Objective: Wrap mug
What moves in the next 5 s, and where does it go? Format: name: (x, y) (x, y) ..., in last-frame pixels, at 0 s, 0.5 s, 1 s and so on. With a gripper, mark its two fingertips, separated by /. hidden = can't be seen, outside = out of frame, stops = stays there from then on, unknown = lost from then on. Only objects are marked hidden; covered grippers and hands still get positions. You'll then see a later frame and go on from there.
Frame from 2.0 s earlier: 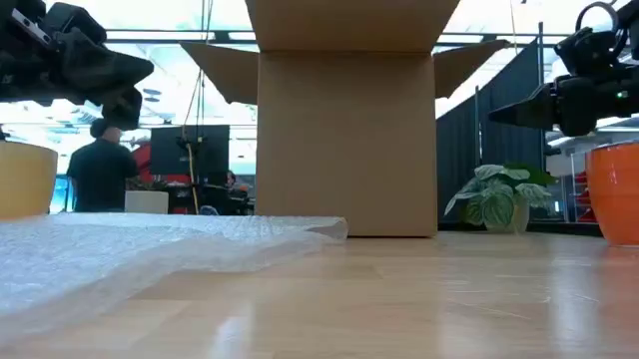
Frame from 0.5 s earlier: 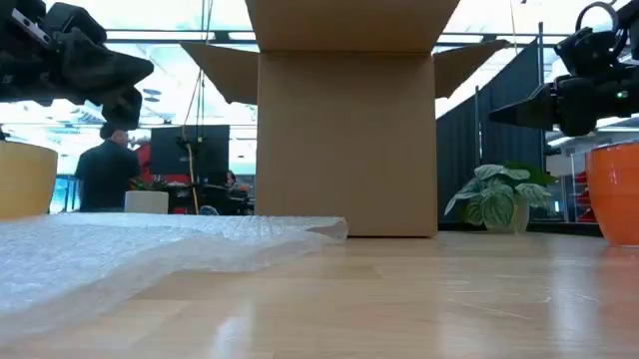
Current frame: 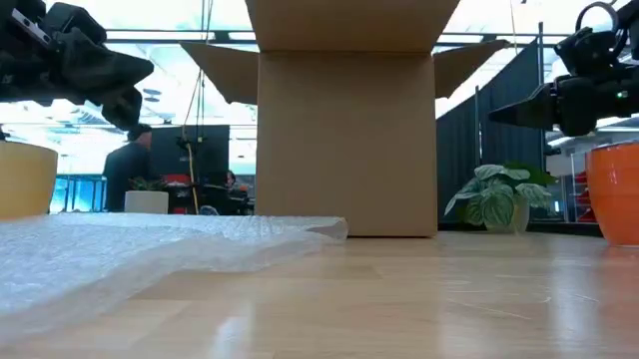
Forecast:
left gripper: (153, 66)/(151, 69) (162, 56)/(160, 60) (161, 31)/(158, 35) (160, 7)/(157, 11) outside outside outside outside (13, 118)/(6, 112) (21, 133)/(16, 128) (16, 151)/(17, 145)

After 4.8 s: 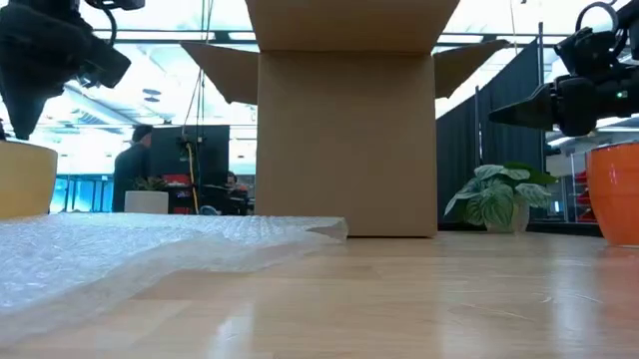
yellow and white mug: (10, 182) (7, 182) (7, 182) (34, 184) (51, 156) (63, 134) (60, 139) (54, 157) (48, 175) (44, 186) (45, 186)
left gripper: (23, 140)/(19, 135) (6, 169)/(14, 160) (14, 177)/(22, 170) (34, 186)/(40, 178) (54, 154)/(59, 147) (71, 128)/(75, 122) (69, 135)/(73, 128) (61, 154)/(66, 148) (53, 174)/(58, 167) (55, 174)/(61, 167) (72, 144)/(78, 139)
right gripper: (488, 115)/(489, 119) (488, 115)/(489, 119) (488, 115)/(489, 119) (488, 115)/(489, 119) (488, 110)/(489, 114) (487, 104)/(488, 108) (487, 94)/(487, 98) (489, 69)/(487, 75) (492, 44)/(487, 53) (487, 31)/(480, 46) (472, 36)/(461, 63)

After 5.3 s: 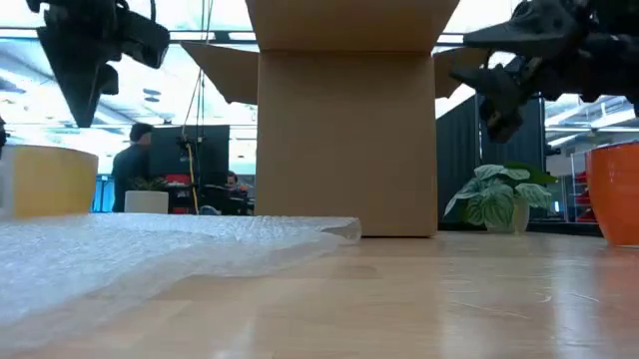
bubble wrap sheet: (136, 252) (136, 252) (136, 252) (155, 234) (170, 185) (186, 147) (219, 171) (265, 209) (315, 265) (315, 271) (315, 277)
left gripper: (83, 127)/(88, 122) (133, 103)/(139, 92) (131, 194)/(143, 189) (120, 230)/(136, 223) (147, 167)/(159, 161) (190, 84)/(197, 80) (285, 73)/(291, 68) (314, 108)/(319, 103) (220, 63)/(226, 58) outside outside
right gripper: (463, 39)/(449, 73) (458, 65)/(444, 96) (455, 86)/(445, 117) (449, 75)/(437, 105) (420, 35)/(416, 53) (393, 0)/(397, 4) outside outside (443, 135)/(446, 142) (405, 108)/(408, 117) (366, 81)/(369, 93)

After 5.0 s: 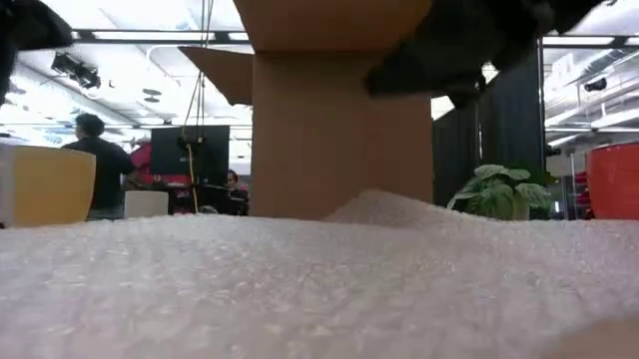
bubble wrap sheet: (315, 277) (315, 277) (311, 268) (303, 246) (295, 224) (305, 231) (314, 238) (324, 244) (338, 246) (351, 248) (364, 249)
right gripper: (366, 81)/(369, 93) (363, 87)/(366, 100) (360, 91)/(364, 105) outside outside outside outside outside outside outside outside

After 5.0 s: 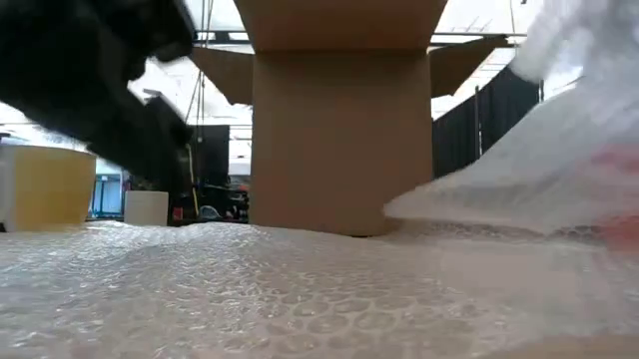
bubble wrap sheet: (364, 249) (384, 226) (395, 210) (389, 210) (388, 189) (385, 152) (474, 118) (521, 112) (524, 125) (493, 123) (315, 140)
left gripper: (178, 194)/(188, 186) (95, 216)/(99, 216) (127, 158)/(149, 159) (287, 131)/(294, 120) (375, 164)/(386, 147) outside outside outside outside outside outside

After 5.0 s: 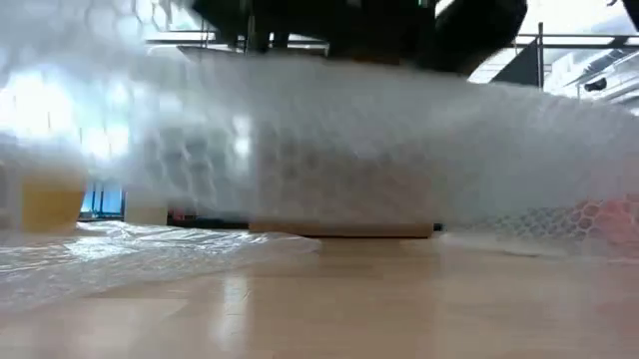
bubble wrap sheet: (315, 140) (270, 189) (260, 184) (255, 184) (255, 186) (255, 188) (281, 175) (380, 139) (433, 137) (430, 156) (409, 144)
right gripper: outside (115, 42)/(120, 50) outside outside outside outside outside outside outside (614, 165)/(542, 200) (567, 243)/(540, 234)

